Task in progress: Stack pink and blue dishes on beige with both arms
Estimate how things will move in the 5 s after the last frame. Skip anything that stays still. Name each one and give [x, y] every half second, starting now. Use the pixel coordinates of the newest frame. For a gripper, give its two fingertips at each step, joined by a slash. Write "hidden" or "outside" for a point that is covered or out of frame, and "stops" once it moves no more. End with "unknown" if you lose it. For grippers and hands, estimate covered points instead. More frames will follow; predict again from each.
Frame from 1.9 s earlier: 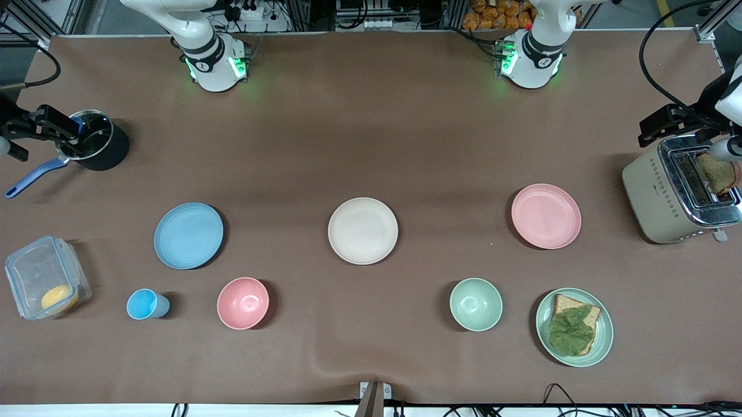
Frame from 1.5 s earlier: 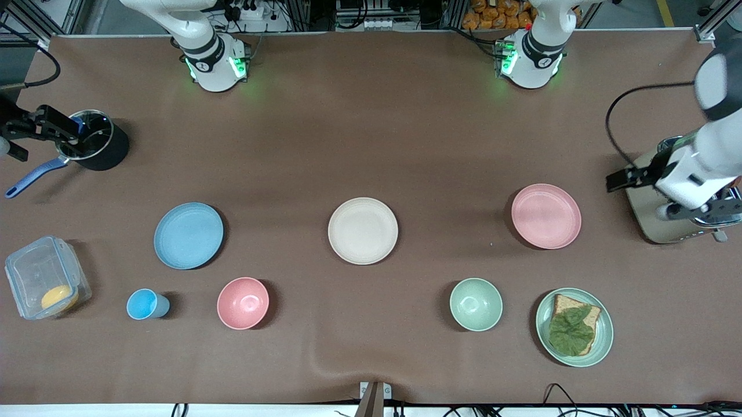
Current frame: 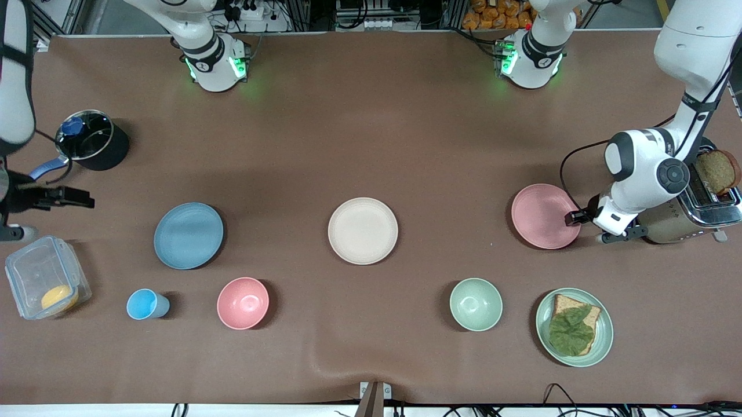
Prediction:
pink plate: [546, 215] [546, 226] [537, 230] [494, 229] [461, 226] [446, 222] [418, 224] [394, 223] [374, 222] [362, 223] [362, 226]
blue plate: [189, 235] [189, 235] [189, 235] [189, 235] [191, 237] [190, 237] [181, 231] [182, 215] [196, 208] [220, 205] [242, 200]
robot's left gripper: [568, 224]/[584, 221] [573, 226]/[578, 225] [571, 226]/[573, 225] [535, 228]/[537, 228] [491, 221]/[492, 220] [480, 218]/[482, 217] [451, 218]/[453, 218] [421, 214]/[423, 214] [402, 215]/[404, 215] [393, 215]/[394, 215] [392, 218]/[394, 217]
robot's right gripper: [52, 205]/[92, 203] [109, 230]/[139, 229] [143, 238]/[170, 239] [148, 237]/[171, 238] [162, 236]/[164, 236] [157, 236]/[158, 236] [146, 229]/[147, 229] [143, 214]/[144, 214] [154, 207]/[155, 207] [182, 205]/[183, 205] [211, 199]/[212, 199]

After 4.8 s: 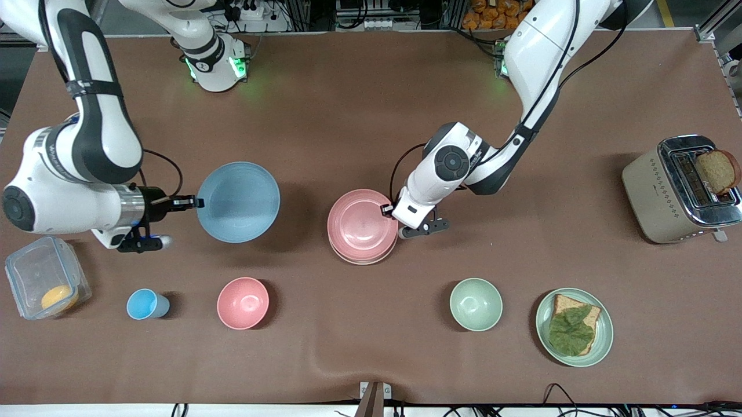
blue plate: [238, 202] [247, 197] [255, 196] [257, 211] [307, 217] [325, 221] [344, 225] [359, 228] stops
robot's left gripper: [393, 217]/[394, 216] [392, 219]/[393, 218] [385, 224]/[398, 221] [440, 241]/[471, 229] [566, 212]/[605, 198] [636, 186]/[680, 172] [647, 180]/[693, 166] [643, 171]/[687, 158] stops
robot's right gripper: [200, 203]/[201, 202] [218, 193]/[219, 193] [217, 199]/[218, 199] [219, 210]/[220, 210] [276, 211]/[277, 211] [318, 211]/[319, 211] [322, 218]/[323, 218] [325, 221]/[326, 222] [321, 222]/[331, 223] [228, 225]/[260, 225] [146, 190]/[187, 186]

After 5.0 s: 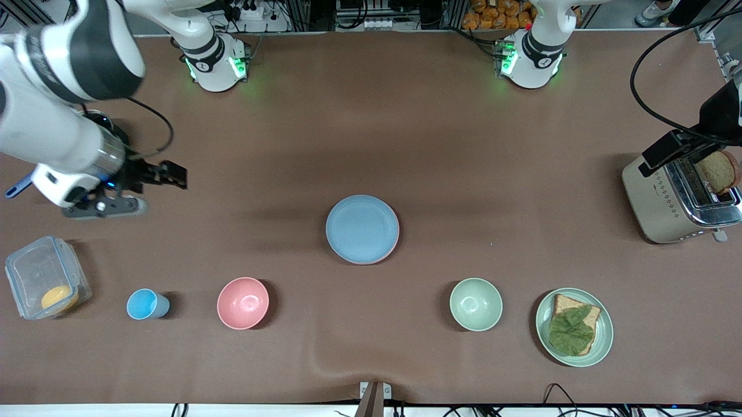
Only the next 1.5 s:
robot's right gripper: [142, 188]/[182, 184] [81, 160]/[127, 153] [74, 159]/[121, 152] [74, 159]/[121, 152]

